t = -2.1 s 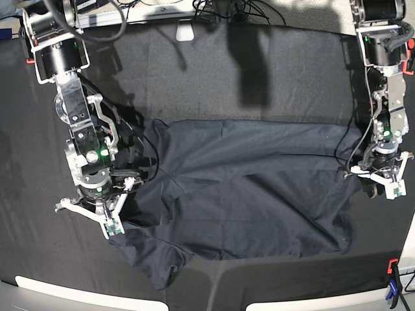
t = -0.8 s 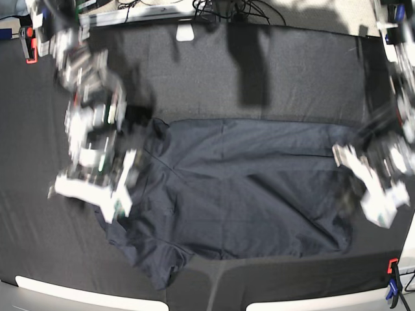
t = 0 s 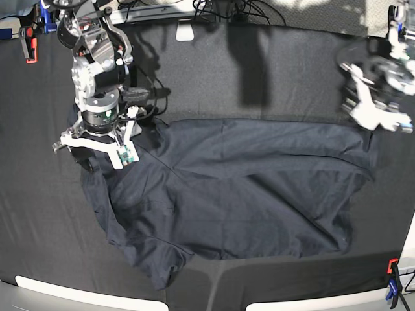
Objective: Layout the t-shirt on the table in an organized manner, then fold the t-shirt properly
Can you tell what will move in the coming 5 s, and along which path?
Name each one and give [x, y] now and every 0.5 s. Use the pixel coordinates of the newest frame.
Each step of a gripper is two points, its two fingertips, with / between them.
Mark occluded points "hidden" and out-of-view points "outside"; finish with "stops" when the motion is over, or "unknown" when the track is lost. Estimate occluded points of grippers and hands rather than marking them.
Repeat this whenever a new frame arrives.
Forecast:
dark navy t-shirt: [218, 188] [218, 188] [218, 188] [218, 188] [218, 188] [218, 187] [217, 183] [211, 159] [211, 149] stops
robot's left gripper: [349, 126]/[335, 111] [353, 131]/[343, 117] [350, 142]/[340, 128] [343, 131]/[343, 131] [343, 132]/[343, 131] [343, 132]/[343, 132] [352, 126]/[352, 126] [348, 83]/[348, 83] [345, 57]/[345, 57] [340, 64]/[340, 64] [340, 64]/[340, 64]
robot's right gripper: [117, 157]/[94, 170] [121, 155]/[97, 167] [152, 104]/[133, 121] [143, 109]/[126, 127] [129, 110]/[115, 129] [112, 114]/[112, 115] [91, 117]/[91, 118] [60, 87]/[60, 87] [58, 60]/[57, 60] [90, 55]/[81, 71] [80, 73]/[71, 87]

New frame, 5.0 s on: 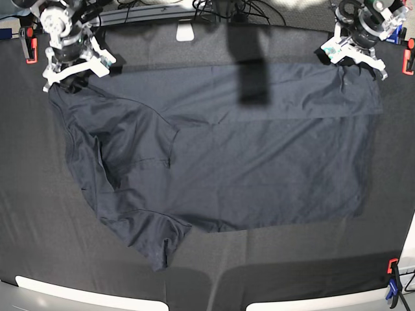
dark navy t-shirt: [211, 148] [211, 148] [211, 147] [211, 147] [211, 147] [209, 142] [204, 122] [201, 117] stops
robot's left gripper: [340, 64]/[340, 64] [340, 64]/[340, 63] [342, 62]/[342, 62] [338, 62]/[338, 62] [339, 62]/[338, 62] [340, 61]/[340, 61] [345, 46]/[345, 45] [344, 45]/[344, 45] [353, 45]/[340, 29] [392, 43]/[376, 29] [411, 115]/[394, 104]
robot's right gripper: [80, 73]/[71, 87] [84, 74]/[84, 74] [72, 52]/[72, 52] [85, 60]/[78, 70] [90, 83]/[81, 98] [77, 71]/[77, 71] [72, 41]/[72, 42] [72, 33]/[72, 33] [73, 32]/[70, 36] [103, 16]/[98, 26] [114, 82]/[102, 88]

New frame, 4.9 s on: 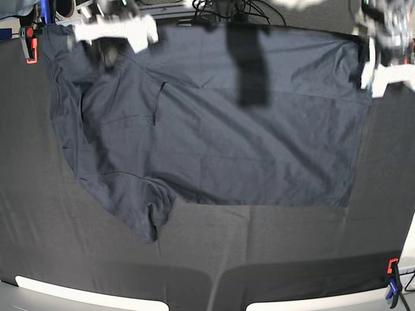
robot's left gripper: [414, 95]/[398, 84] [380, 210]/[357, 201] [360, 224]/[345, 224] [359, 195]/[349, 202] [341, 193]/[329, 198] [337, 194]/[326, 198] [331, 197]/[330, 197] [331, 196]/[331, 196] [331, 196]/[331, 196] [326, 206]/[326, 207] [335, 193]/[334, 193]
robot's right gripper: [108, 62]/[98, 70] [113, 155]/[99, 159] [108, 171]/[94, 175] [116, 166]/[101, 170] [119, 166]/[104, 169] [108, 170]/[93, 174] [121, 204]/[108, 207] [152, 217]/[140, 219] [152, 205]/[146, 206] [139, 231]/[139, 231] [148, 213]/[147, 213]

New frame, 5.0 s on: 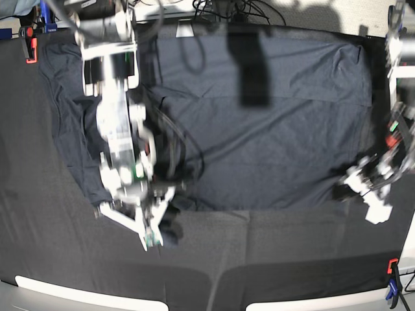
dark navy t-shirt: [202, 124] [200, 114] [198, 105] [196, 96] [196, 95] [196, 95] [196, 94] stops
robot's left gripper: [335, 193]/[334, 193] [318, 139]/[318, 139] [339, 125]/[339, 125] [339, 118]/[338, 118] stops
robot's right gripper: [148, 213]/[147, 213] [142, 172]/[142, 172] [144, 142]/[144, 142] [121, 141]/[120, 141] [129, 107]/[127, 107] [157, 122]/[141, 130] [167, 150]/[152, 157] [171, 148]/[156, 156] [159, 135]/[151, 139] [150, 152]/[149, 152] [106, 84]/[105, 84]

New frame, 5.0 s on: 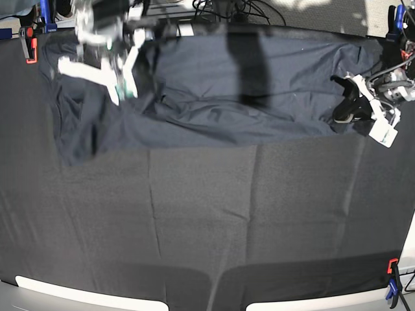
robot's left gripper: [336, 118]/[336, 118] [336, 118]/[335, 118] [332, 113]/[332, 113] [344, 117]/[336, 110] [337, 117]/[329, 110] [334, 121]/[333, 120] [326, 90]/[326, 89] [338, 68]/[338, 67] [341, 65]/[341, 64] [338, 62]/[338, 62] [337, 63]/[336, 62]
robot's right gripper: [106, 84]/[105, 84] [73, 69]/[72, 69] [76, 74]/[75, 75] [77, 75]/[77, 75] [78, 74]/[77, 75] [78, 74]/[77, 75] [78, 74]/[77, 75] [71, 77]/[70, 77] [68, 83]/[67, 83] [56, 84]/[56, 84] [72, 105]/[71, 106]

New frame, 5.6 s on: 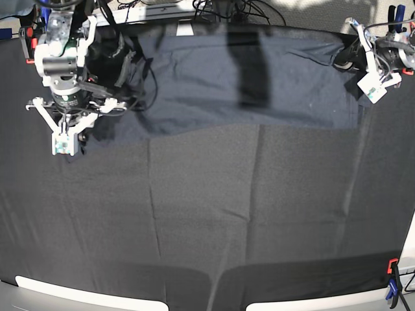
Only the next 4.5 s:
robot's left gripper: [337, 63]/[336, 62] [337, 63]/[336, 62] [338, 72]/[331, 63] [376, 119]/[365, 113] [362, 94]/[355, 93] [364, 94]/[355, 94] [378, 103]/[361, 98] [369, 88]/[359, 88] [352, 87]/[341, 87] [344, 89]/[335, 90]
robot's right gripper: [84, 139]/[83, 139] [79, 119]/[78, 119] [82, 126]/[61, 126] [69, 154]/[44, 152] [157, 96]/[137, 111] [158, 83]/[138, 98] stops

